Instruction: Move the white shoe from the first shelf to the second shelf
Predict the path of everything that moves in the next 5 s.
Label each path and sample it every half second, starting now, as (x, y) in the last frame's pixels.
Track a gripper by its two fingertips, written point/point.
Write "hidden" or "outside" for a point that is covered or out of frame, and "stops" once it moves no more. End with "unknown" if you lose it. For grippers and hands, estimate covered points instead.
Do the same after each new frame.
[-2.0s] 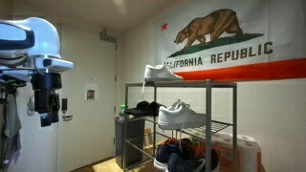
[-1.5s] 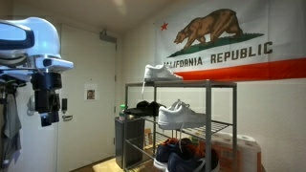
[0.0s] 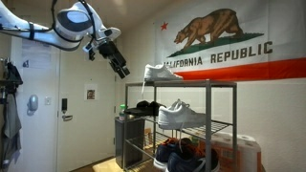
white sneaker: (161, 74) (161, 74) (161, 74) (161, 74) (161, 74) (161, 74) (161, 74) (159, 74) (154, 71) (144, 66) (135, 62)
gripper: (129, 74)/(124, 78) (146, 65)/(142, 69) (153, 59)/(151, 62) (156, 59)/(153, 62) (157, 64)/(155, 66) (158, 67)/(155, 70) (158, 69)/(156, 70) (157, 69)/(156, 70) (153, 64)/(153, 65) (143, 50)/(143, 51) (129, 44)/(129, 45)

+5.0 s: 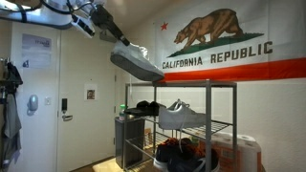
white sneaker: (135, 62) (124, 75) (113, 89) (119, 99) (129, 102) (137, 105) (144, 105) (149, 107) (155, 107) (160, 110) (162, 113)
gripper: (129, 44)/(129, 45) (116, 44)/(116, 45) (110, 69)/(111, 69) (115, 82)/(115, 82) (124, 88)/(125, 88) (133, 96)/(133, 95) (140, 96)/(140, 96) (145, 100)/(145, 99) (149, 99)/(149, 98) (156, 106)/(156, 105) (157, 111)/(157, 105)

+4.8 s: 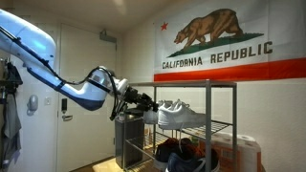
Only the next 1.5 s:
gripper: (157, 110)/(157, 107) (154, 109)/(155, 102) (150, 102)/(150, 98) (143, 95)/(143, 93)

